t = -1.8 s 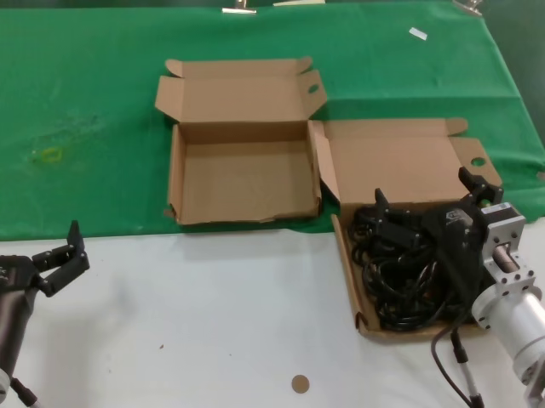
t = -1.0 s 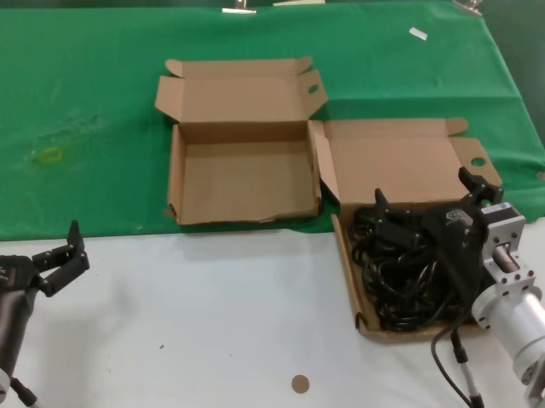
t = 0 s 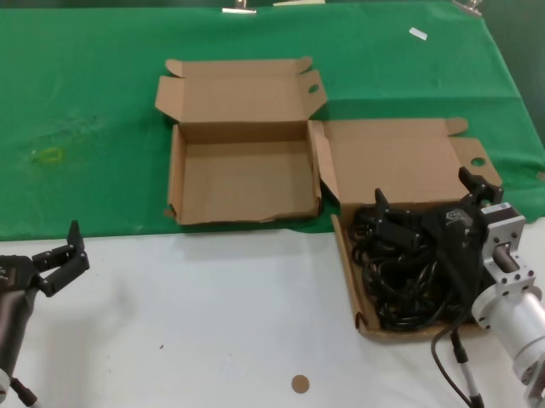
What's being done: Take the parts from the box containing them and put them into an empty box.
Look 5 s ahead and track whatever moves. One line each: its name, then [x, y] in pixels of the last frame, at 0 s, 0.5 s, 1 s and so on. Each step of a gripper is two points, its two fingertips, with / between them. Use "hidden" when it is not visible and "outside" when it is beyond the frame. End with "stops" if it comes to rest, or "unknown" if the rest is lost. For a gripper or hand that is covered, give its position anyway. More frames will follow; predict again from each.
robot's left gripper: outside/[77, 222] outside/[77, 222] outside/[77, 222] outside/[77, 221] outside/[75, 220] outside/[66, 216] [15, 214]/[49, 212] [26, 212]/[39, 211] stops
robot's right gripper: [381, 195]/[462, 174] [381, 195]/[462, 174] [381, 195]/[462, 174] [381, 195]/[462, 174] [381, 195]/[462, 174] [381, 195]/[462, 174] [379, 196]/[459, 175] [385, 200]/[462, 171] [387, 220]/[450, 168] [409, 233]/[450, 160] [444, 265]/[457, 180]

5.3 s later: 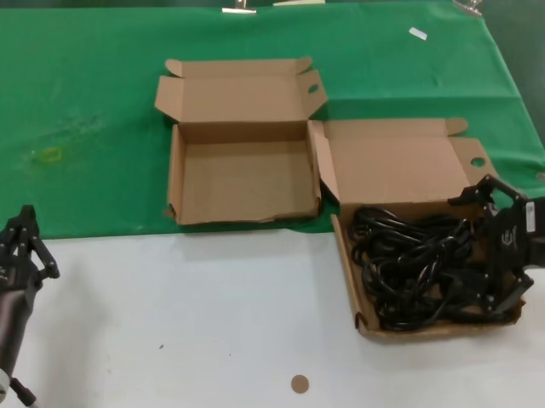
bundled black power cord: [417, 262] [417, 262] [417, 262] [421, 255] [417, 239] [382, 191] [332, 159] [273, 139] [235, 138] [232, 168] [232, 170]
robot's right gripper: [452, 289]/[452, 203] [455, 293]/[448, 216] [446, 283]/[439, 221] [438, 269]/[434, 240] [446, 254]/[444, 241] [417, 204]/[415, 191] [321, 163]/[321, 150] [263, 148]/[262, 136] [251, 136]/[251, 123] [261, 145]/[261, 120] [261, 159]/[263, 107]

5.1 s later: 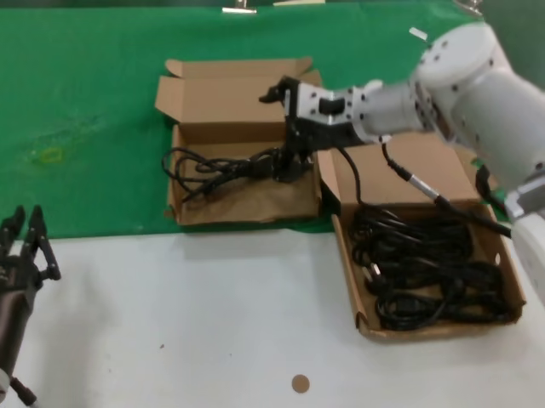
robot's left gripper: [27, 211]/[38, 211] [17, 213]/[47, 211] outside/[66, 216] outside/[74, 220] outside/[77, 221] stops
robot's right gripper: [259, 160]/[262, 108] [253, 176]/[275, 111] [265, 184]/[308, 124] [297, 188]/[356, 141] [347, 192]/[419, 161] [383, 195]/[463, 174] stops

